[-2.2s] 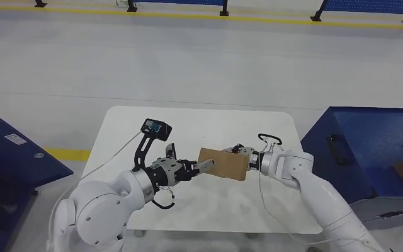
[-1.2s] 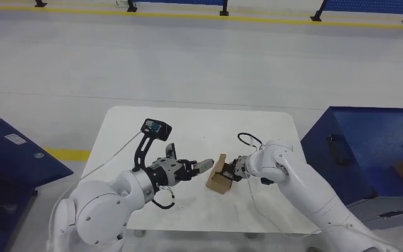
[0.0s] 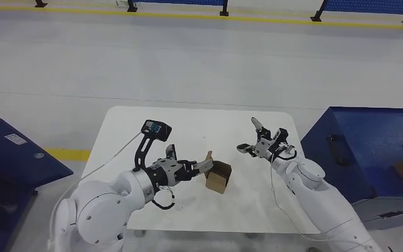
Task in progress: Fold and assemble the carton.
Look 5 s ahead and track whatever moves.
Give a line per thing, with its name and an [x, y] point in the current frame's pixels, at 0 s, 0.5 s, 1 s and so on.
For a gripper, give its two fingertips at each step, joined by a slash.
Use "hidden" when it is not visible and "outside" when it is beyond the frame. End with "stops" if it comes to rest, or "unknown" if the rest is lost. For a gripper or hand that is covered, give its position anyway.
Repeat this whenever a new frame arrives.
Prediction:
brown cardboard carton: [218, 175] [218, 175] [216, 177] [213, 178] [201, 180] [196, 183] stops
robot's left gripper: [178, 151]/[214, 162] [176, 164]/[211, 170] [190, 169]/[216, 175] [205, 169]/[206, 169] [190, 171]/[190, 171] [173, 182]/[200, 179] [169, 189]/[201, 186] [166, 188]/[199, 186] [164, 188]/[197, 185] [166, 185]/[199, 182] [149, 164]/[184, 158]
robot's right gripper: [254, 115]/[239, 144] [252, 125]/[248, 144] [245, 128]/[248, 142] [245, 128]/[248, 142] [245, 128]/[248, 142] [225, 142]/[238, 141] [220, 142]/[237, 140] [207, 163]/[230, 146] [202, 173]/[224, 152] [201, 179]/[223, 157] [201, 178]/[223, 157]

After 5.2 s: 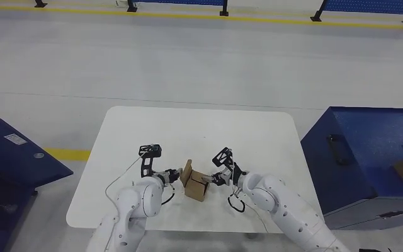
robot's left gripper: [149, 172]/[184, 168] [161, 178]/[196, 178] [164, 178]/[198, 179] [165, 178]/[199, 178] [165, 180]/[199, 180] [167, 181]/[200, 181] [166, 181]/[200, 182] [168, 174]/[201, 173] [167, 170]/[202, 169] [167, 170]/[201, 168] [168, 190]/[206, 187]
robot's right gripper: [202, 179]/[223, 157] [205, 171]/[228, 153] [214, 175]/[235, 157] [209, 181]/[230, 162] [208, 182]/[229, 163] [208, 182]/[229, 163] [205, 181]/[226, 161] [205, 183]/[227, 164] [205, 176]/[226, 159] [206, 174]/[228, 158] [233, 152]/[249, 150]

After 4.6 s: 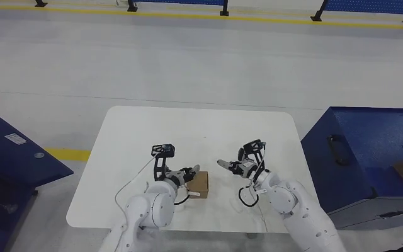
brown cardboard carton: [197, 185] [197, 185] [197, 185] [197, 182] [200, 179] [211, 180] stops
robot's left gripper: [166, 168]/[201, 165] [174, 193]/[212, 192] [179, 185]/[215, 186] [180, 184]/[214, 185] [188, 180]/[209, 180] [200, 187]/[214, 180] [182, 190]/[198, 171] [193, 166]/[220, 168] [211, 166]/[211, 166] [211, 171]/[212, 171] [212, 170]/[212, 170]
robot's right gripper: [217, 162]/[238, 151] [233, 153]/[248, 151] [233, 154]/[248, 153] [232, 155]/[247, 153] [234, 154]/[249, 152] [241, 154]/[253, 154] [241, 157]/[253, 156] stops

